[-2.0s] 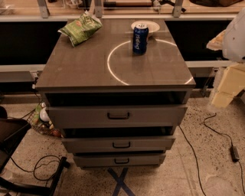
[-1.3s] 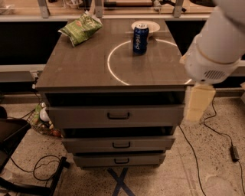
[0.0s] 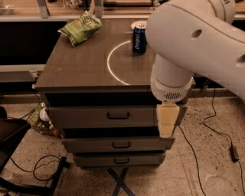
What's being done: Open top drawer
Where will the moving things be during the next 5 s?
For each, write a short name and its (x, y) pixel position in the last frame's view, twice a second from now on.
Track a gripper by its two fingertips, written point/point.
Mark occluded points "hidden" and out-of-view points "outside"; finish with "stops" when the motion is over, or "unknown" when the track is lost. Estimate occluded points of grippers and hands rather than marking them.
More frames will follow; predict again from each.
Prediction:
gray drawer with black handle: (118, 109) (118, 109) (118, 109) (118, 109) (118, 109) (118, 109) (118, 109) (118, 109) (118, 109) (117, 115) (117, 120)
robot gripper with yellow fingers: (166, 137)/(158, 80) (152, 144)/(147, 92) (144, 149)/(140, 100) (138, 151)/(135, 104) (132, 152)/(129, 105) (125, 152)/(124, 107) (120, 155)/(119, 110) (118, 158)/(117, 113) (118, 155)/(117, 118) (117, 139)/(117, 125) (116, 136)/(116, 132)

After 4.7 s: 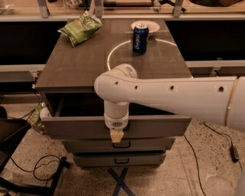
gray drawer with black handle: (117, 116) (117, 120) (117, 119) (117, 120) (117, 122) stops
robot gripper with yellow fingers: (117, 133)/(117, 128) (116, 136)/(116, 132) (117, 135)/(117, 131) (118, 136)/(118, 132) (124, 134)/(124, 130) (133, 127)/(133, 124) (144, 118)/(144, 115) (148, 116)/(147, 112) (146, 116)/(145, 112) (142, 116)/(141, 113) (138, 117)/(137, 114)

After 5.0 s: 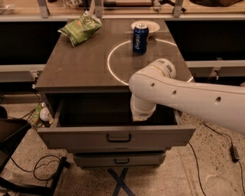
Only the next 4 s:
gray drawer with black handle: (117, 123) (117, 125) (117, 129) (117, 137) (118, 146) (118, 150) (118, 151) (118, 154) (118, 164)
robot gripper with yellow fingers: (138, 117)/(137, 114) (139, 124)/(138, 121) (140, 132)/(139, 129) (139, 145)/(139, 141) (137, 160)/(137, 156) (134, 166)/(134, 162) (133, 168)/(133, 164) (135, 175)/(131, 158) (139, 194)/(127, 140)

